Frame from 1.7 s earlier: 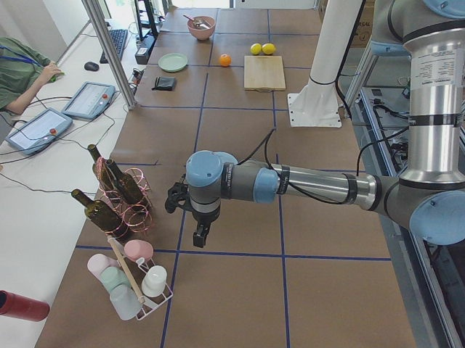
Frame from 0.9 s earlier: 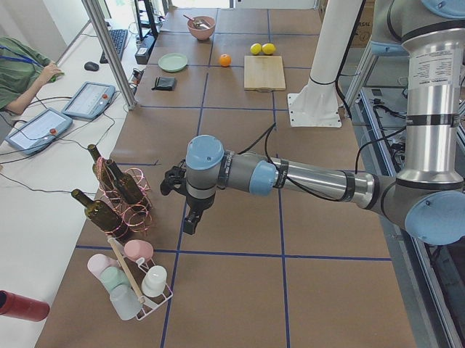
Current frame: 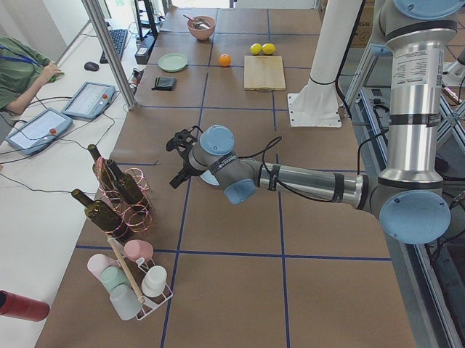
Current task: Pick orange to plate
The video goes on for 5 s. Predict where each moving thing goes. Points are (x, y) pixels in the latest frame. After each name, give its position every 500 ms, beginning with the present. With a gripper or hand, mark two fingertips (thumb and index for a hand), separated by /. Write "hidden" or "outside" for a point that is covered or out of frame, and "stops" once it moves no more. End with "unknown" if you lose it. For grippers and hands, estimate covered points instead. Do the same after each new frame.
light blue plate: (218, 169) (218, 169) (218, 169) (218, 169) (217, 162) (214, 140) (211, 117) (216, 113) (220, 109) (223, 105) (223, 105)
robot's left gripper: (176, 184)/(193, 169) (201, 187)/(209, 170) (214, 186)/(215, 176) (215, 190)/(216, 181) (217, 186)/(217, 184) (219, 167)/(219, 167) (210, 130)/(210, 130) (215, 115)/(215, 115) (219, 116)/(219, 115) (217, 118)/(220, 108) (197, 125)/(207, 113)

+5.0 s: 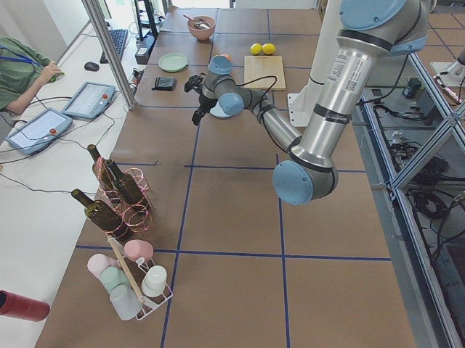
orange: (225, 60) (225, 60) (225, 60) (225, 60) (225, 60) (225, 60) (225, 60) (225, 61) (226, 68) (226, 77) (225, 91)
human hand on the left: outside outside outside outside (12, 44)/(10, 48) (9, 43)/(7, 43) (6, 42)/(3, 38) (5, 41)/(2, 35) (6, 42)/(4, 36) stops
robot's left gripper: (197, 125)/(207, 113) (183, 172)/(196, 156) (188, 225)/(199, 203) (199, 250)/(209, 224) stops
robot's right gripper: (233, 2)/outside (231, 6)/(227, 1) (226, 16)/(222, 11) (224, 36)/(222, 29) (223, 55)/(222, 47) (224, 61)/(222, 53) (224, 64)/(223, 55) (223, 65)/(221, 58) (222, 70)/(221, 62) (224, 85)/(225, 76) (221, 102)/(223, 92)

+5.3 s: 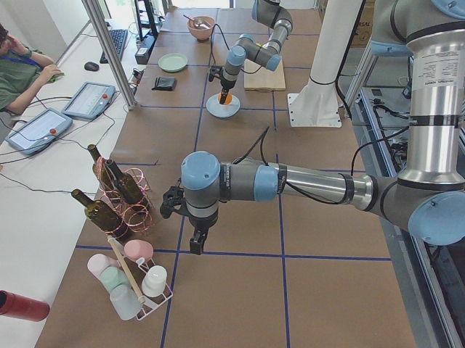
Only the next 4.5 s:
robot's left gripper: (200, 250)/(209, 224) (200, 250)/(210, 224) (200, 250)/(210, 224) (200, 249)/(210, 223) (203, 252)/(212, 226) (210, 254)/(218, 227) (209, 251)/(218, 225) stops
robot's right gripper: (221, 104)/(223, 94) (219, 106)/(222, 96) (217, 109)/(220, 97) (214, 89)/(216, 78) (218, 45)/(215, 36) (223, 14)/(218, 7) (237, 6)/outside (242, 4)/outside stops

